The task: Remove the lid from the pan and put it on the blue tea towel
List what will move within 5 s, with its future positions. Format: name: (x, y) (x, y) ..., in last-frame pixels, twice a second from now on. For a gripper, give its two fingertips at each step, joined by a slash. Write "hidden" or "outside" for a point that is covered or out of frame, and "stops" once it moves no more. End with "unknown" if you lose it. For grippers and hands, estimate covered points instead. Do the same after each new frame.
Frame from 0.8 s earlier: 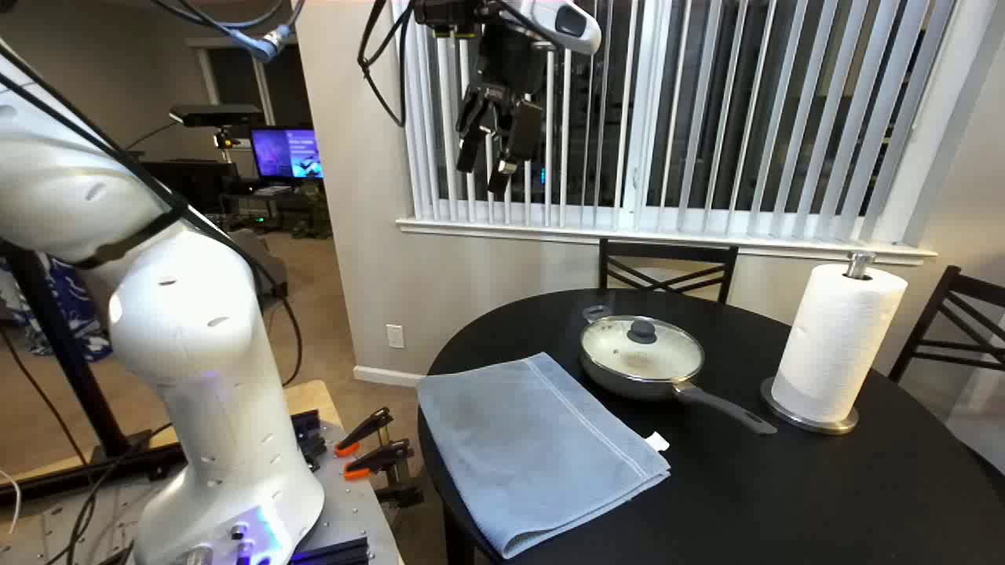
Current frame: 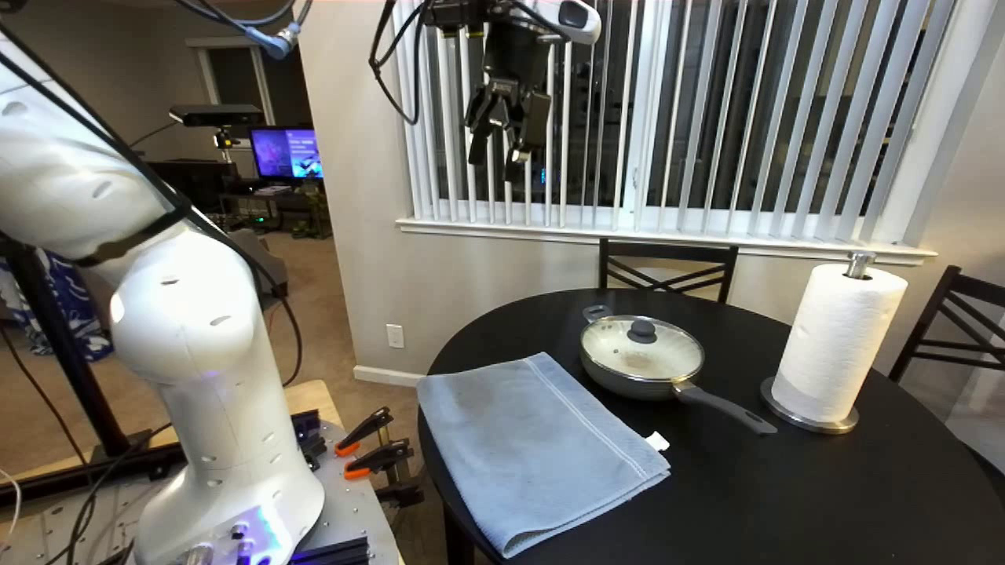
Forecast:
gripper: (510, 181)/(478, 166) (564, 198)/(530, 189) (608, 236)/(575, 224) (614, 240)/(580, 227) (616, 252)/(584, 239) (631, 319)/(606, 304) (659, 320)/(635, 305) (653, 337)/(631, 320) (647, 340)/(626, 322) (648, 345)/(628, 328) (653, 338)/(631, 321)

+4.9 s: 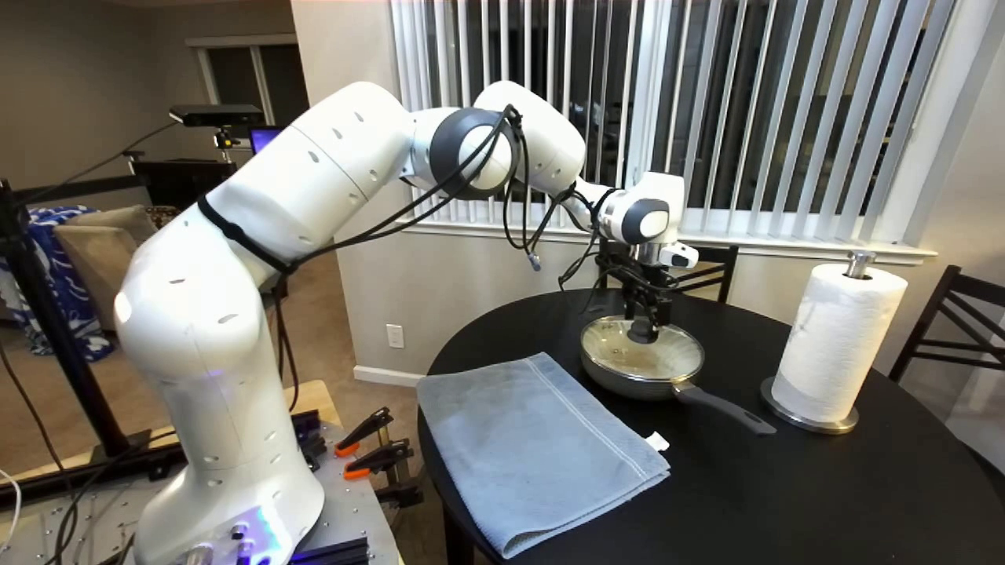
glass lid with dark knob: (642, 347) (644, 347) (645, 347) (638, 350) (626, 355) (613, 359) (588, 372) (556, 388) (515, 391) (515, 395) (522, 413)
gripper: (652, 339)/(631, 321) (652, 340)/(635, 325) (656, 341)/(643, 329) (655, 328)/(641, 317) (643, 324)/(630, 313) (620, 350)/(608, 338) (605, 364)/(593, 350) (562, 381)/(550, 365) (525, 377)/(513, 361) (522, 386)/(511, 370) (533, 402)/(523, 384)

